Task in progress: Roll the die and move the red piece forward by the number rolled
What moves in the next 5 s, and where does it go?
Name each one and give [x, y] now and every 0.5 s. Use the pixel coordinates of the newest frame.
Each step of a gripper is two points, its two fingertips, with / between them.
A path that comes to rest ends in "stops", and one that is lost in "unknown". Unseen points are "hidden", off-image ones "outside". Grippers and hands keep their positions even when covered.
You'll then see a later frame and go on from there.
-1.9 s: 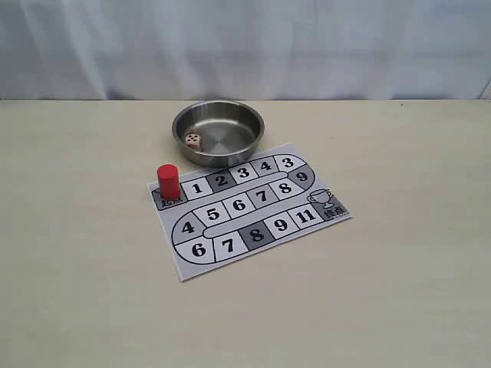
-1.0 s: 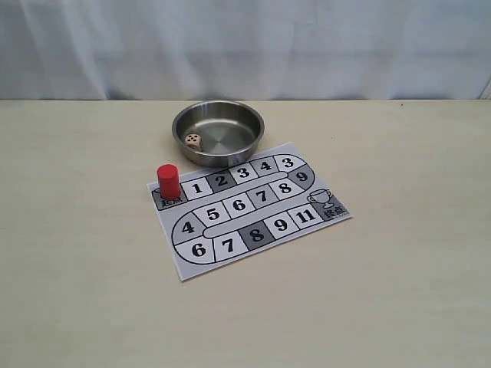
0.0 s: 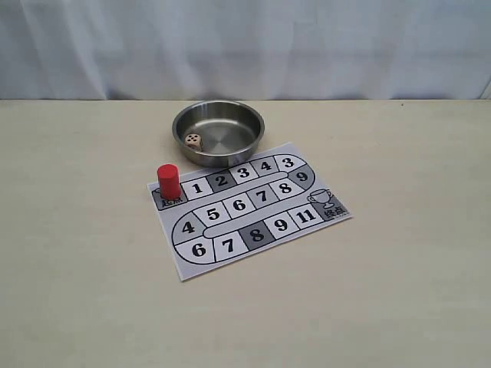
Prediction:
robot's right gripper: outside outside [427, 85]/[452, 88] [347, 73]/[371, 75] [279, 77]/[312, 81] [237, 80]/[267, 85] [220, 95]/[250, 95] [206, 102]/[236, 105] [191, 101]/[222, 112] [182, 111]/[209, 133] [183, 111]/[208, 134]

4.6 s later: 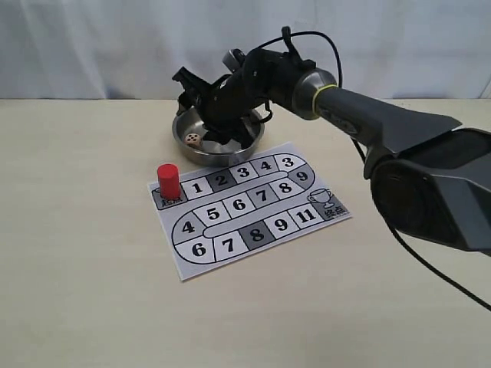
wooden die: [193, 142] [193, 142] [193, 142] [194, 143] [196, 145] hidden hidden [210, 151] [209, 150] [211, 125] [218, 114]
robot's right gripper: [182, 111]/[207, 136] [181, 109]/[208, 130] [181, 115]/[202, 130] [179, 117]/[198, 132] [186, 123]/[206, 136] [200, 138]/[222, 149] [202, 139]/[224, 148] [200, 140]/[224, 144] [202, 140]/[222, 144] [204, 113]/[225, 116] [211, 100]/[233, 99]

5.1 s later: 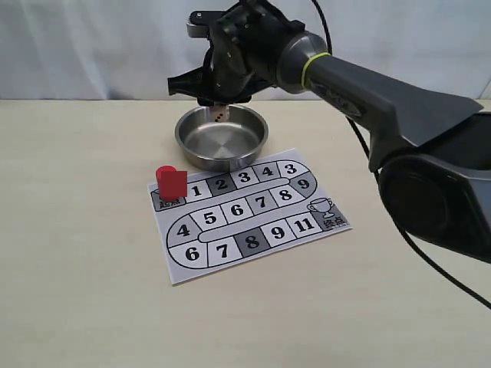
wooden die: [219, 113] [268, 126] [317, 140] [365, 153] [416, 194] [431, 215] [363, 231] [337, 232] stops
robot's right gripper: [208, 100]/[230, 99] [217, 110]/[240, 107] [239, 125]/[263, 122] [348, 136]/[374, 137] [421, 182]/[449, 185] [416, 199]/[442, 198] [335, 191]/[379, 195] [335, 188]/[378, 191] [359, 194]/[362, 194] [358, 226]/[360, 225] [354, 244]/[357, 243]

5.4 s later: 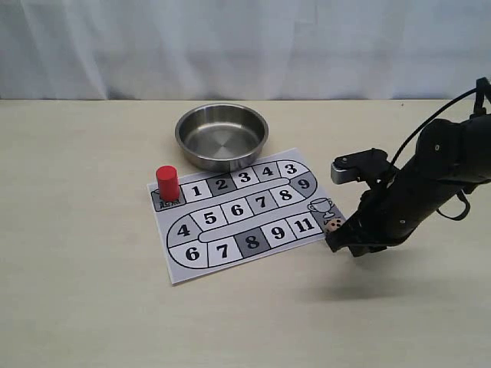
red cylinder piece: [167, 183] [167, 183] [167, 183] [167, 183] [167, 183] [167, 183] [167, 183] [168, 184] [169, 186] [172, 179] [180, 173]
robot's right gripper: [355, 249]/[357, 248] [365, 235]/[367, 234] [266, 193]/[269, 192] [219, 198]/[250, 186] [196, 177]/[232, 164] [169, 175]/[204, 163] [146, 173]/[188, 159] [141, 179]/[182, 165] [149, 180]/[180, 169] [151, 166]/[174, 159] [166, 163]/[189, 157]

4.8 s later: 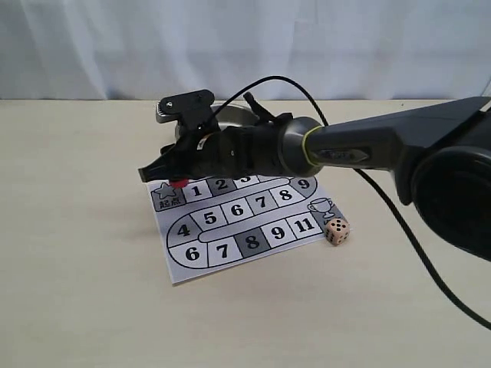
red cylinder piece: [177, 171] [183, 177] [193, 177] [216, 177] [223, 179] [222, 171] [232, 162] [245, 160] [252, 168] [248, 170] [246, 168]
robot's right gripper: [163, 164]/[185, 157] [172, 173]/[194, 166] [172, 173]/[194, 165] [207, 172]/[228, 166] [209, 167]/[230, 162] [209, 166]/[230, 161] [213, 165]/[234, 158] [241, 149]/[263, 144] [241, 164]/[262, 159] [236, 162]/[257, 156] [235, 166]/[256, 160]

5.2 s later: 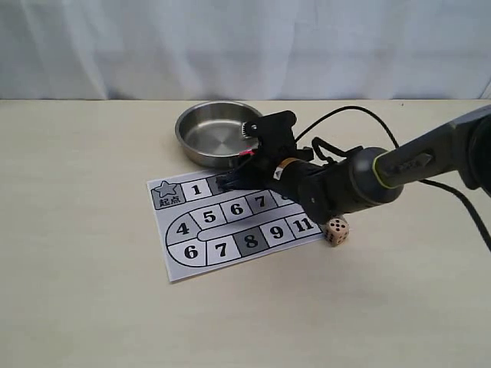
red cylinder piece: [246, 166] hidden hidden hidden hidden hidden hidden [297, 159] stops
robot's right gripper: [235, 164]/[256, 157] [264, 143]/[285, 139] [264, 159]/[285, 154] [271, 141]/[292, 137] [289, 145]/[310, 142] [286, 152]/[307, 149] [286, 152]/[307, 149] [279, 138]/[315, 133] [334, 115]/[344, 115] [429, 183]/[432, 182] [457, 177]/[460, 176]

